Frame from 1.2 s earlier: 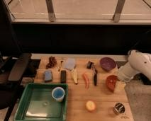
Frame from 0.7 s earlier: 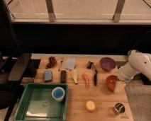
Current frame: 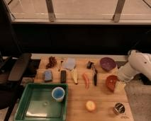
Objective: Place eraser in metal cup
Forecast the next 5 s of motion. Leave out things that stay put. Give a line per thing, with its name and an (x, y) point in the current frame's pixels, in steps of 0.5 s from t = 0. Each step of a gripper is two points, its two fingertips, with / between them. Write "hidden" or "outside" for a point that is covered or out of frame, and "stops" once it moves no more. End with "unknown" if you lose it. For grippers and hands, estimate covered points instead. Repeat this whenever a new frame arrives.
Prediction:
robot's right gripper: (115, 92)/(111, 76) (115, 92)/(111, 76) (114, 90)/(108, 74) (107, 81)/(96, 68) (96, 80)/(83, 68) (96, 80)/(83, 69) (89, 79)/(75, 70) (75, 78)/(60, 71) (68, 78)/(54, 72) (67, 80)/(54, 75) (66, 80)/(58, 77)

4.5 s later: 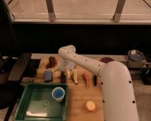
black eraser: (63, 77) (63, 77) (63, 76) (69, 72) (78, 71) (86, 76) (95, 81) (101, 85) (107, 89) (116, 98) (121, 104)
robot's right gripper: (67, 80)/(54, 75) (66, 80)/(58, 77) (64, 79)/(63, 78) (68, 73)/(67, 72) (81, 71)/(80, 70) (96, 81)/(95, 81) (99, 85)/(98, 84) (99, 85)/(98, 84) (106, 89)/(105, 88) (116, 98)/(115, 97) (121, 103)/(120, 102)

